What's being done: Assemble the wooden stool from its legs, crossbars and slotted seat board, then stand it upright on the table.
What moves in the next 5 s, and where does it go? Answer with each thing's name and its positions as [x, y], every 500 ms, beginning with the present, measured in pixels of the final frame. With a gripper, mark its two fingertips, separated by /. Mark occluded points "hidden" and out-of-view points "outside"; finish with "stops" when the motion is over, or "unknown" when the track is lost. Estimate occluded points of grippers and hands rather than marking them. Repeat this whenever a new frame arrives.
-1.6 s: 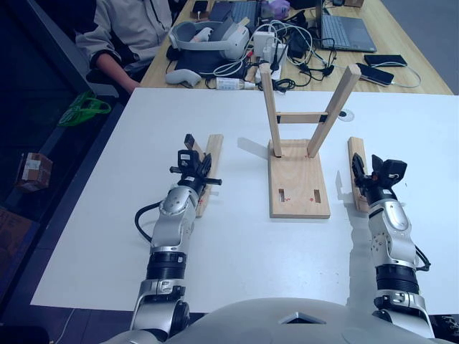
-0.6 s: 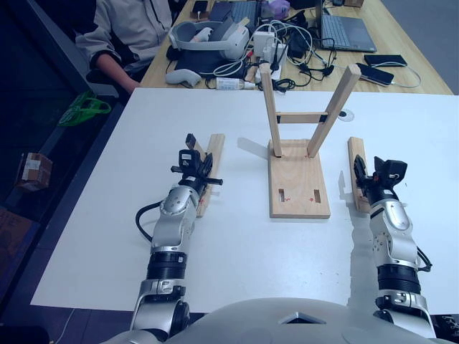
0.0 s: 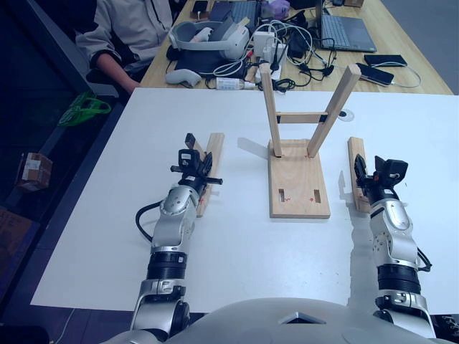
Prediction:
wooden stool leg marked 4: [209, 174] [209, 174] [209, 174] [209, 173] [205, 172] [199, 173] [198, 173] stops
wooden crossbar with black ends: [199, 152] [198, 152] [198, 151] [198, 151] [194, 150] [189, 151] [189, 151] [188, 150] [188, 149] [188, 148] [184, 147]
left gripper: [201, 153]/[211, 153] [201, 152]/[211, 152] [201, 152]/[211, 152] [201, 152]/[211, 152] [197, 150]/[207, 150] [191, 152]/[201, 152] [190, 152]/[200, 152] [190, 151]/[200, 151] [191, 149]/[201, 149] [191, 148]/[201, 148] [187, 147]/[197, 147]
right gripper: [357, 154]/[376, 156] [358, 154]/[376, 156] [358, 154]/[377, 156] [359, 154]/[377, 156] [360, 153]/[379, 156] [364, 153]/[383, 156] [363, 153]/[382, 156] [364, 153]/[383, 156] [365, 153]/[384, 156] [366, 153]/[385, 156] [370, 156]/[389, 159]

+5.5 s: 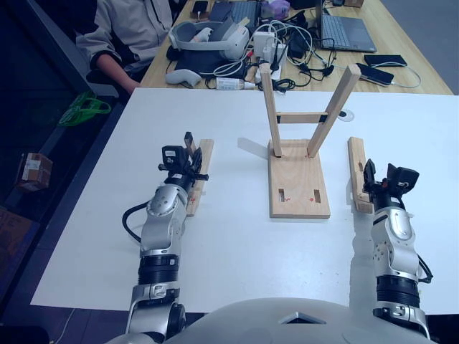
wooden stool leg marked 4: [199, 177] [197, 177] [196, 177] [196, 177] [196, 177] [196, 177] [196, 177] [195, 176] [194, 174] [182, 173] [186, 175]
wooden crossbar with black ends: [192, 151] [190, 152] [189, 152] [188, 153] [186, 153] [188, 153] [189, 152] [180, 157] [170, 163] [154, 168] [160, 171]
left gripper: [186, 148]/[199, 148] [175, 132]/[193, 133] [158, 88]/[178, 89] [149, 72]/[171, 73] [162, 93]/[182, 95] [177, 80]/[197, 84] [191, 68]/[212, 74] [184, 105]/[201, 109] [176, 141]/[189, 144] [155, 148]/[169, 149] [172, 181]/[188, 183]

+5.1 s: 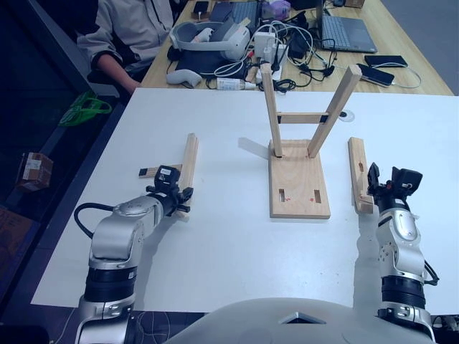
slotted wooden seat board: [298, 178] [298, 178] [298, 178] [298, 178] [298, 178] [298, 178] [298, 178] [298, 178] [297, 178] [294, 179] [287, 178]
wooden stool leg marked 4: [187, 176] [165, 125] [144, 75] [122, 25] [235, 11] [255, 20] [274, 28] [316, 57] [349, 128] [362, 165] [352, 166]
wooden crossbar with black ends: [161, 171] [142, 118] [124, 64] [106, 11] hidden hidden [271, 4] [302, 38] [318, 122] [323, 168] [315, 167]
left gripper: [176, 187]/[191, 189] [158, 125]/[176, 129] [140, 62]/[161, 69] [123, 0]/[146, 9] [223, 13]/[232, 29] [235, 26]/[246, 45] [248, 38]/[260, 61] [189, 84]/[210, 97] [138, 112]/[163, 112] [140, 130]/[162, 128] [144, 132]/[166, 130]
right gripper: [374, 163]/[394, 167] [375, 110]/[393, 115] [377, 58]/[393, 62] [378, 6]/[393, 10] [351, 0]/[384, 0] [353, 0]/[380, 0] [355, 0]/[376, 0] [386, 19]/[402, 19] [403, 82]/[419, 82] [392, 132]/[408, 134] [383, 135]/[398, 136]

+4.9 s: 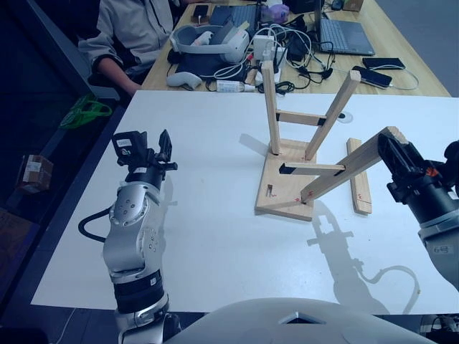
slotted wooden seat board: [288, 178] [287, 178] [309, 174] [309, 172] [313, 170] [318, 165] [319, 160] stops
wooden stool leg: [271, 108] [271, 109] [282, 110] [281, 109] [290, 105] [309, 97] [320, 90] [317, 90] [315, 89] stops
wooden stool leg: [331, 115] [331, 117] [341, 108] [339, 106] [348, 105] [366, 106] [376, 106] [374, 104] [372, 103] stops
wooden crossbar with black ends: [301, 118] [301, 119] [312, 115] [311, 113] [319, 111] [337, 107] [346, 103] [344, 102] [342, 101] stops
wooden stool leg marked 4: [351, 166] [354, 168] [365, 160] [366, 160] [373, 163] [371, 161] [364, 156] [363, 155] stops
wooden crossbar with black ends: [312, 169] [325, 158] [325, 168] [327, 167] [333, 167] [330, 158] [325, 148] stops
wooden stool leg marked 3: [359, 176] [359, 176] [359, 176] [359, 176] [359, 176] [359, 175] [361, 174] [362, 174] [363, 174] [382, 142] [408, 34]
left gripper: [144, 132]/[166, 130] [145, 133]/[166, 130] [144, 132]/[165, 130] [144, 132]/[165, 130] [145, 131]/[166, 129] [147, 130]/[169, 128] [147, 127]/[168, 125] [148, 124]/[170, 122] [150, 120]/[171, 118] [142, 82]/[163, 79] [175, 11]/[195, 9]
right gripper: [381, 134]/[396, 135] [394, 138]/[407, 140] [384, 131]/[405, 133] [386, 111]/[415, 111] [394, 86]/[431, 88] [398, 92]/[429, 100] outside outside [354, 176]/[364, 172] [376, 140]/[387, 135] [403, 9]/[422, 0]

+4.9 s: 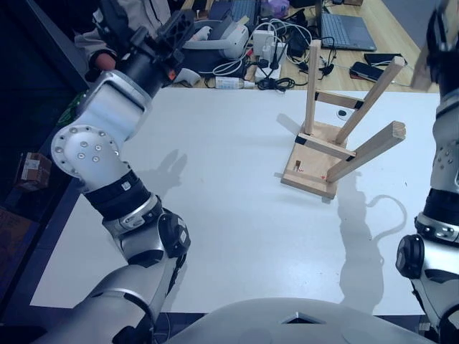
wooden stool leg marked 3: [435, 36] [299, 25] [290, 25] [265, 25] [258, 38] [257, 46] [222, 26] [218, 41] [241, 84] [264, 126] [272, 137]
left gripper: [174, 14]/[191, 11] [179, 0]/[208, 0] [222, 0]/[251, 0] [226, 0]/[255, 0] [215, 0]/[239, 0] [221, 3]/[247, 7] [182, 1]/[205, 3] [181, 24]/[201, 25] [215, 65]/[232, 67] [248, 105]/[263, 108] [257, 115]/[270, 119]
right gripper: [435, 11]/[450, 0] [273, 2]/[308, 0] [266, 20]/[301, 0] [255, 54]/[285, 21] [261, 70]/[282, 32] [268, 77]/[285, 36] [271, 30]/[298, 12] [299, 22]/[330, 21] [344, 50]/[373, 57] [389, 78]/[415, 92] [401, 77]/[426, 93]

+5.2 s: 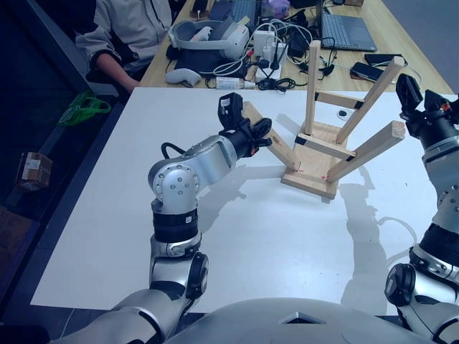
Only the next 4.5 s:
slotted wooden seat board: [316, 158] [321, 161] [314, 160] [286, 153] [284, 152] [290, 152] [292, 153] [294, 155] [290, 152] [286, 149]
wooden stool leg: [312, 88] [321, 91] [318, 89] [288, 84] [285, 84] [293, 84] [297, 86] [300, 87] [293, 85] [285, 83]
wooden stool leg: [369, 100] [377, 107] [373, 110] [340, 103] [336, 102] [345, 101] [348, 103] [351, 106] [344, 101] [336, 96]
wooden crossbar with black ends: [339, 100] [348, 103] [344, 104] [313, 98] [310, 97] [317, 98] [321, 100] [324, 101] [317, 98] [309, 95]
wooden stool leg marked 4: [364, 152] [368, 156] [354, 157] [317, 150] [312, 146] [316, 145] [318, 147] [320, 149] [317, 144] [313, 139]
wooden crossbar with black ends: [325, 147] [328, 150] [316, 147] [282, 139] [277, 137] [282, 136] [284, 137] [286, 138] [283, 135] [280, 132]
wooden stool leg marked 3: [273, 138] [283, 137] [278, 132] [248, 126] [247, 126] [253, 124] [256, 124] [258, 123] [255, 122] [252, 120]
left gripper: [258, 116]/[271, 120] [274, 118]/[287, 122] [272, 114]/[284, 119] [241, 109]/[254, 114] [238, 107]/[250, 112] [244, 105]/[256, 109] [248, 104]/[260, 109] [252, 104]/[264, 108] [249, 102]/[260, 107] [245, 101]/[256, 105]
right gripper: [402, 74]/[427, 90] [408, 57]/[434, 74] [411, 31]/[438, 47] [377, 43]/[400, 47] [332, 99]/[347, 83] [325, 131]/[338, 109] [319, 136]/[330, 116] [313, 140]/[322, 123] [309, 136]/[316, 119] [306, 130]/[311, 113]

